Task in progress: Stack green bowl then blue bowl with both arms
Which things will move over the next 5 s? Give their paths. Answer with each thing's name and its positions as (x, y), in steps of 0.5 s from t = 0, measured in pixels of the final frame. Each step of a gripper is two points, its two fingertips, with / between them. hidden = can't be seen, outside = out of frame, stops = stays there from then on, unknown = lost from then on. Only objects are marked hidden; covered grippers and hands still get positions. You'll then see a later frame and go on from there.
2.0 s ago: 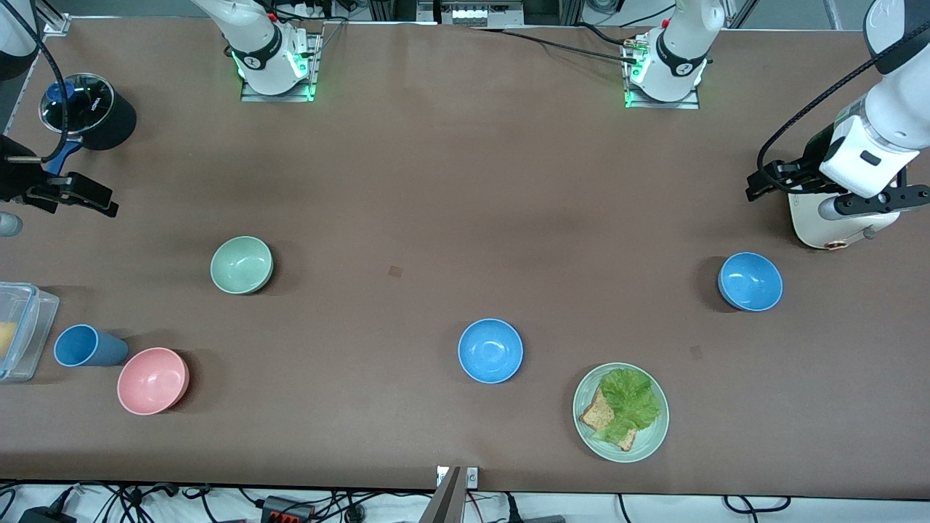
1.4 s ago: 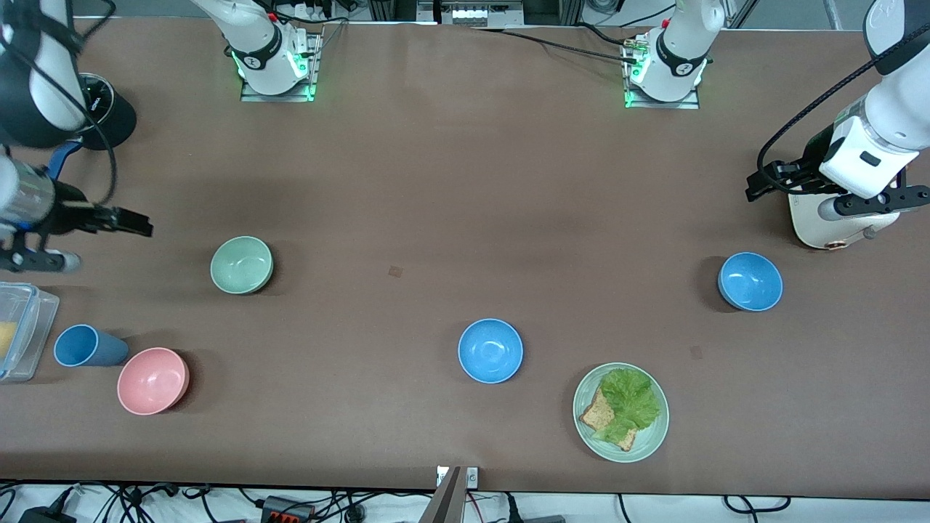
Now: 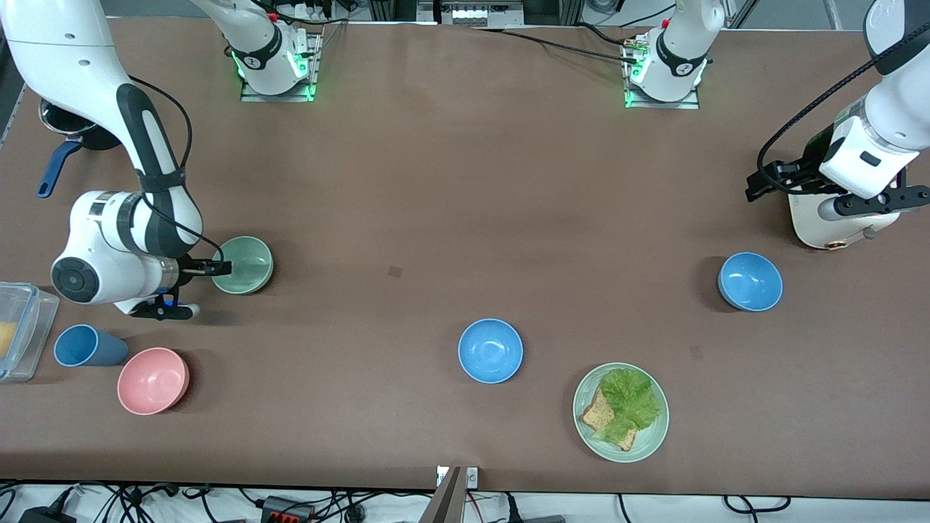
green bowl: (241, 264) (246, 264) (265, 256) (343, 246) (424, 235) (477, 228) stops
robot's left gripper: (749, 197)/(800, 190) (749, 197)/(800, 190) (749, 197)/(800, 190) (749, 197)/(800, 190) (749, 197)/(800, 190) (750, 200)/(799, 193) (763, 243)/(808, 242) (773, 272)/(815, 279) (768, 281)/(805, 288) (759, 286)/(782, 290) (762, 286)/(764, 287)
robot's right gripper: (190, 262)/(227, 264) (216, 260)/(224, 261) (232, 256)/(234, 256) (339, 249)/(341, 248) (428, 233)/(430, 232) (441, 232)/(449, 231) (390, 246)/(428, 248) (233, 267)/(281, 278) (154, 271)/(202, 281) (58, 241)/(112, 248) (50, 217)/(106, 220)

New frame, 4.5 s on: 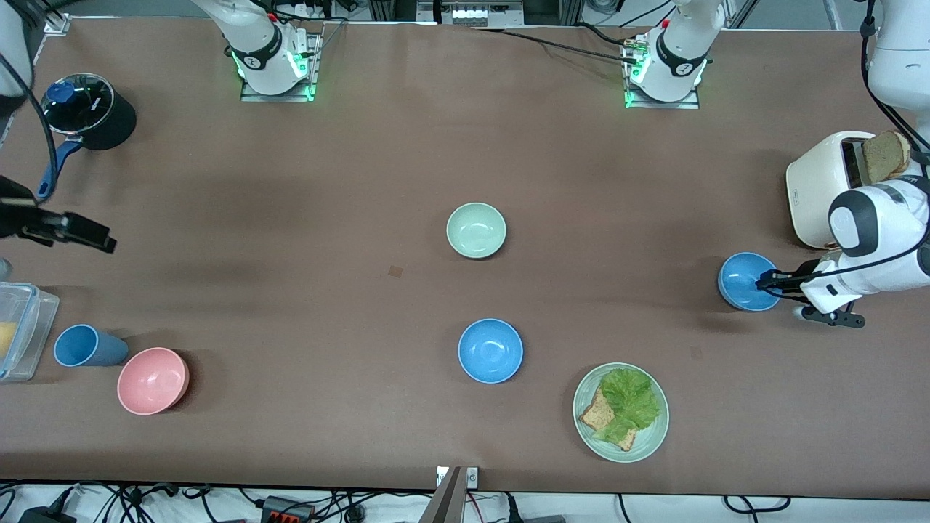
blue bowl: (750, 282) (733, 279) (697, 270) (615, 255) (523, 244) (491, 232) (476, 220) stops
robot's left gripper: (759, 286)/(781, 290) (762, 286)/(764, 287) (721, 275)/(722, 276) (637, 252)/(639, 252) (538, 236)/(540, 235) (503, 220)/(505, 219) (494, 211)/(496, 210) (498, 213)/(500, 212) (496, 211)/(498, 210) (498, 214)/(499, 213) (498, 218)/(505, 215)
robot's right gripper: (56, 240)/(111, 246) (50, 216)/(107, 219) (60, 191)/(116, 195) (60, 195)/(117, 197) stops

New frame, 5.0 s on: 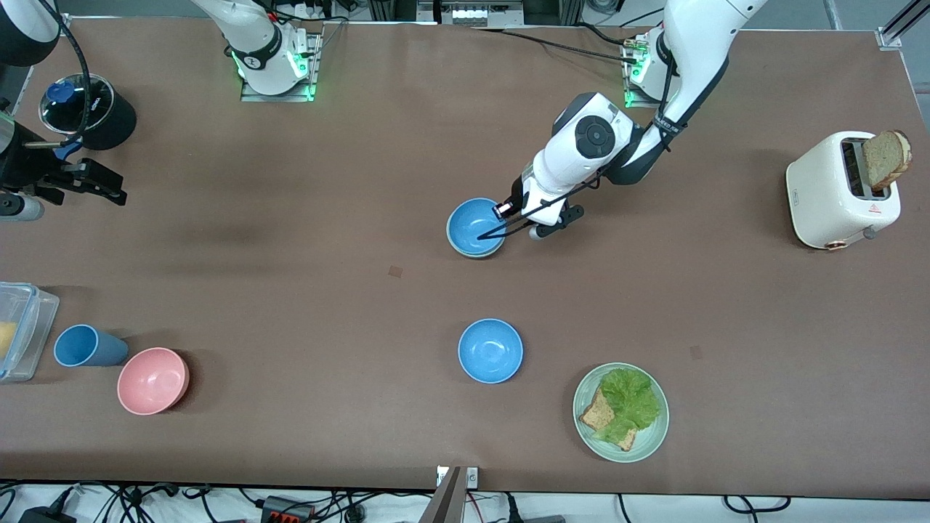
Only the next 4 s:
robot's left gripper: (498, 218)/(504, 215) (506, 227)/(516, 220) (540, 242)/(552, 235) (599, 265)/(629, 254) (687, 279)/(729, 280) (767, 236)/(820, 237) (775, 213)/(828, 213) (766, 206)/(819, 206) (766, 205)/(819, 206)

